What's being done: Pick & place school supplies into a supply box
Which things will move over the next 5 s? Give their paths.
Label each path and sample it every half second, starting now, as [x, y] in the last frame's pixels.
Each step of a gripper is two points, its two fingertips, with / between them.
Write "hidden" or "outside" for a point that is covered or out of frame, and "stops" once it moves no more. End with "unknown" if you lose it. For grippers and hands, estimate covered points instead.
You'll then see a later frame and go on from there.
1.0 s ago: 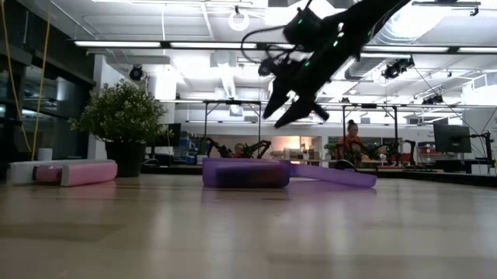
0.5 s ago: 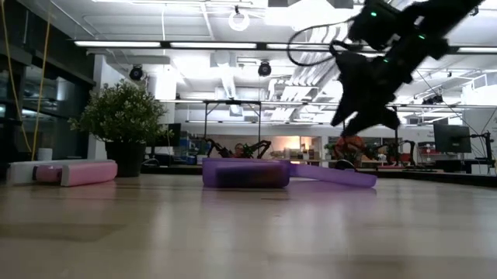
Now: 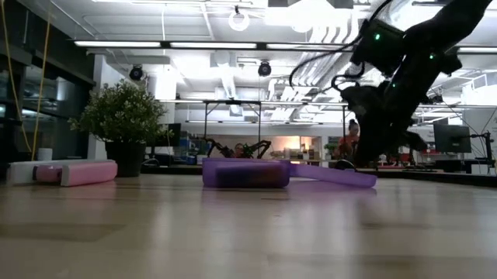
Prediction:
robot's left gripper: outside outside outside outside outside outside outside outside [128, 36]/[128, 36] [129, 50]/[129, 50] [130, 56]/[130, 56]
robot's right gripper: [357, 163]/[358, 164] [364, 178]/[364, 178] [370, 179]/[370, 179] [346, 137]/[346, 137] outside outside outside outside outside outside outside

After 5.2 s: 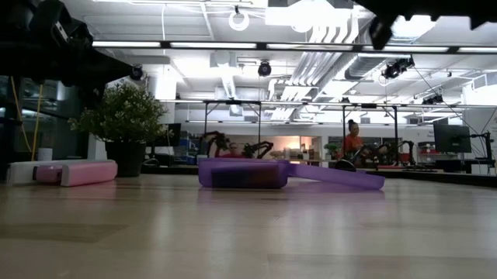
robot's right gripper: outside [380, 20]/[380, 20] [379, 48]/[379, 48] [380, 103]/[380, 103] [386, 112]/[386, 112] [386, 111]/[386, 111] [387, 67]/[387, 67] [388, 72]/[388, 72] stops

